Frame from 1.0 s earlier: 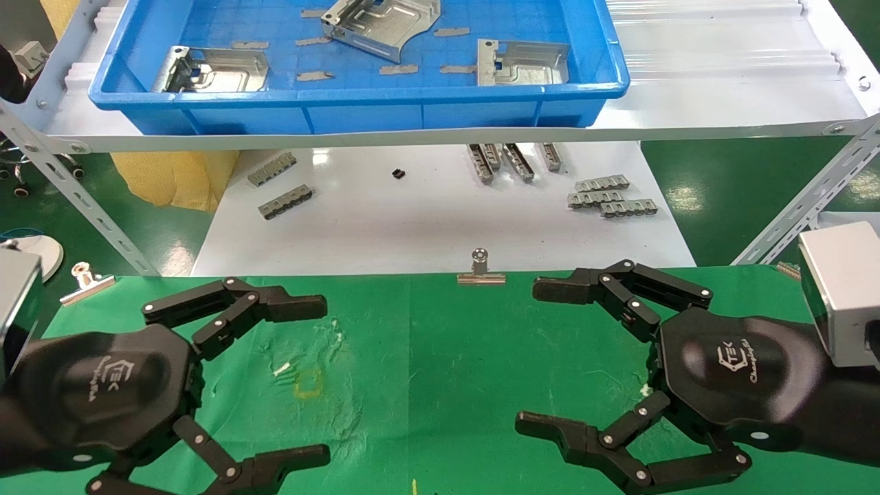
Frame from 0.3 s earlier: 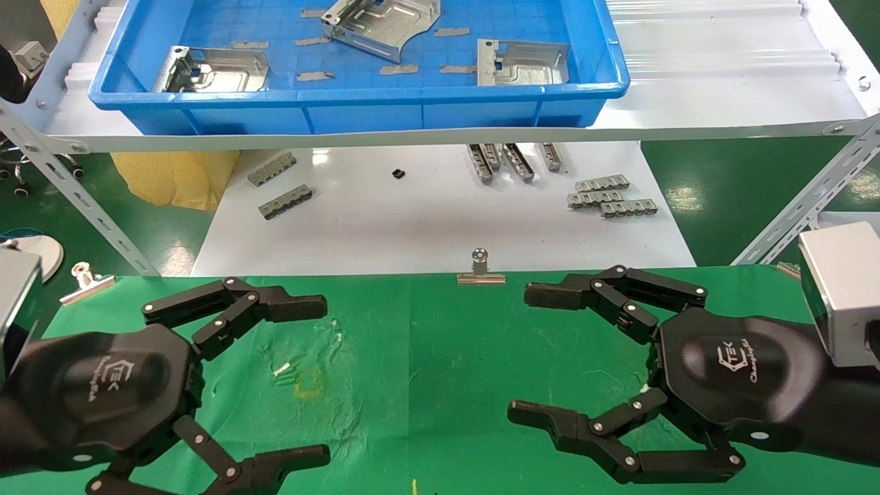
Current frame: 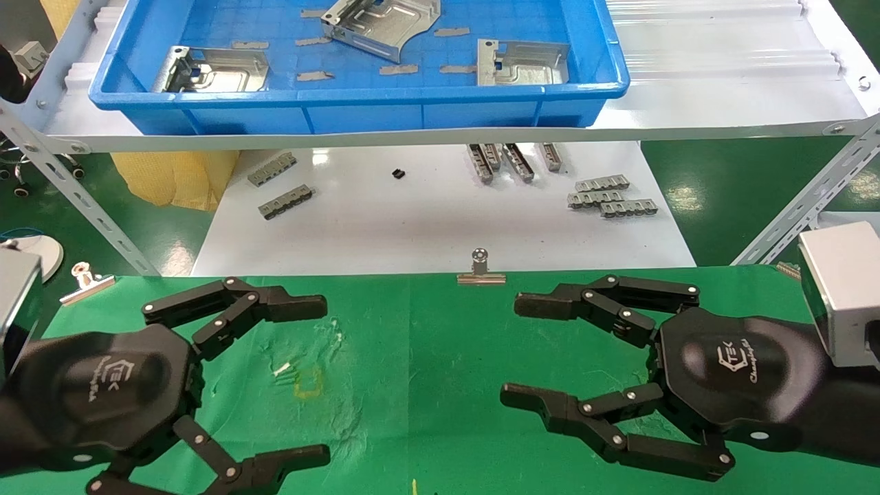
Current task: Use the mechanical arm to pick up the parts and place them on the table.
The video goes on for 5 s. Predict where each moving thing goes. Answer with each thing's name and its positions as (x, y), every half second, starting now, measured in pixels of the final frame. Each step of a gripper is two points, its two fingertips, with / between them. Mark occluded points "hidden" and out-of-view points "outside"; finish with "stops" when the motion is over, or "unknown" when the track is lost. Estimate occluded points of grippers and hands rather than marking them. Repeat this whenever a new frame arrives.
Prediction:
stamped silver metal plate: (385, 19) (385, 19) (385, 19) (385, 19) (385, 19) (385, 19) (388, 21) (401, 18) (422, 4) (418, 217) (308, 326)
robot's left gripper: (331, 453)/(329, 327) (331, 453)/(329, 327) (345, 327)/(331, 228) (390, 40)/outside (392, 9)/outside (388, 13)/outside (382, 11)/outside outside outside (420, 146)/(419, 133) (333, 281)/(334, 271)
robot's right gripper: (580, 386)/(582, 303) (570, 359)/(571, 322) (568, 344)/(568, 335) (568, 342)/(568, 337) (568, 342)/(568, 337) (568, 350)/(569, 330) (574, 373)/(576, 311) (588, 397)/(588, 296) (593, 405)/(592, 292) stops

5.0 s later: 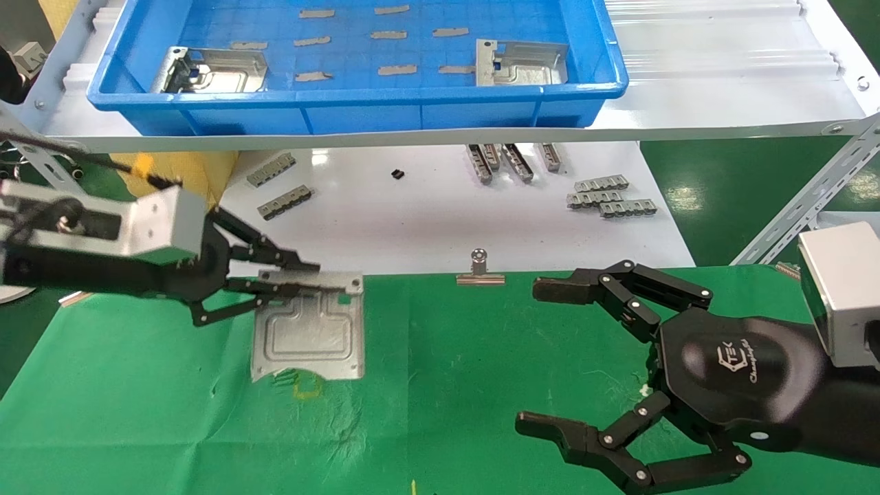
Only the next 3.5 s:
stamped silver metal plate: (308, 326) (310, 373) (310, 382) stops
robot's left gripper: (333, 281)/(334, 271) (322, 343)/(323, 334) (319, 348)/(320, 338) (335, 326)/(332, 302) (337, 327)/(328, 280) (344, 333)/(331, 269) (344, 339)/(331, 267) (338, 369)/(327, 280)

